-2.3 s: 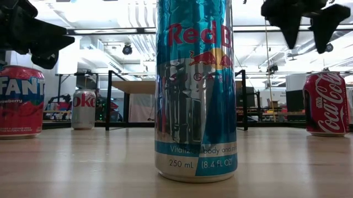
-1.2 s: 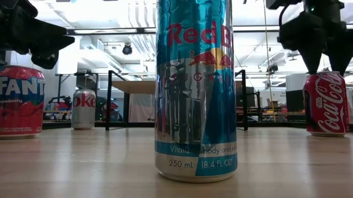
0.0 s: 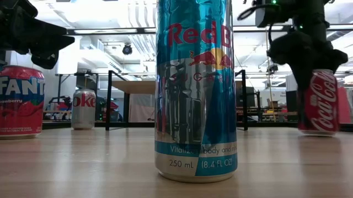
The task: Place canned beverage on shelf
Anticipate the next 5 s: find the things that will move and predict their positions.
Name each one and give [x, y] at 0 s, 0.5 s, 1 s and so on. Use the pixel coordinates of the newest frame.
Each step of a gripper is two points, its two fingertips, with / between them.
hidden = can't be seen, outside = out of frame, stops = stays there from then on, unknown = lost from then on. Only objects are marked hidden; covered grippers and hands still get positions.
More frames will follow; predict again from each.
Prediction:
red Coca-Cola can: [318, 102] [286, 75] [244, 51] hidden hidden hidden hidden hidden hidden hidden hidden
robot's right gripper: [302, 88]/[318, 92] [273, 61]/[290, 69] [233, 40]/[246, 47] [208, 48]/[219, 53] [199, 47]/[209, 53] [201, 53]/[209, 57] [197, 59]/[206, 63] [196, 59]/[207, 60] [194, 55]/[209, 54] [192, 46]/[211, 43] [197, 44]/[220, 40]

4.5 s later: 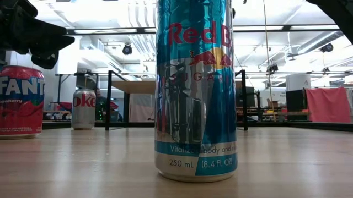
robot's right gripper: [192, 46]/[211, 43] [197, 44]/[220, 40] [198, 45]/[223, 43] [202, 46]/[227, 47] [207, 52]/[232, 56] [207, 51]/[232, 57] [194, 50]/[221, 56] [181, 53]/[210, 60] [159, 44]/[188, 52] [166, 53]/[191, 62] [179, 39]/[200, 49]

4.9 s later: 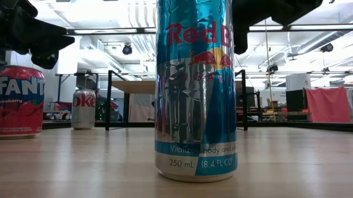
robot's right gripper: [181, 39]/[203, 48] [184, 47]/[204, 54] [191, 49]/[213, 56] [190, 51]/[213, 58] [190, 54]/[212, 61] [189, 58]/[210, 66] [189, 61]/[208, 68] [190, 61]/[204, 67] [182, 59]/[196, 64] [173, 66]/[187, 69] [181, 68]/[196, 73]

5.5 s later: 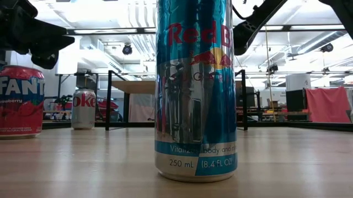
robot's right gripper: [183, 69]/[196, 73] [182, 70]/[196, 74] [180, 71]/[194, 75] [181, 70]/[199, 74] [180, 66]/[198, 69] [185, 52]/[206, 52] [201, 19]/[222, 19] [206, 16]/[219, 13] [213, 17]/[223, 21] [215, 41]/[225, 43] [216, 39]/[226, 43]

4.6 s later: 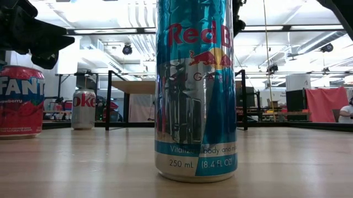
robot's right gripper: [216, 42]/[226, 45] [215, 37]/[226, 42] [214, 42]/[220, 45] [212, 43]/[220, 47] [213, 44]/[219, 48] [208, 52]/[217, 52] [208, 52]/[218, 54] [207, 64]/[217, 65] [207, 67]/[216, 68] [207, 67]/[215, 68] [213, 66]/[217, 68]

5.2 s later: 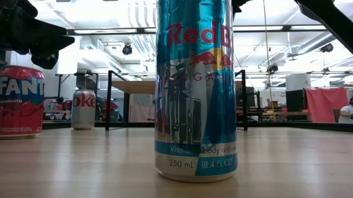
robot's right gripper: [214, 64]/[217, 67] [212, 64]/[213, 66] [212, 64]/[212, 66] [215, 64]/[214, 66] [216, 64]/[214, 66] [217, 64]/[215, 67] [222, 56]/[226, 61] [232, 46]/[241, 54] [263, 18]/[274, 35] outside outside

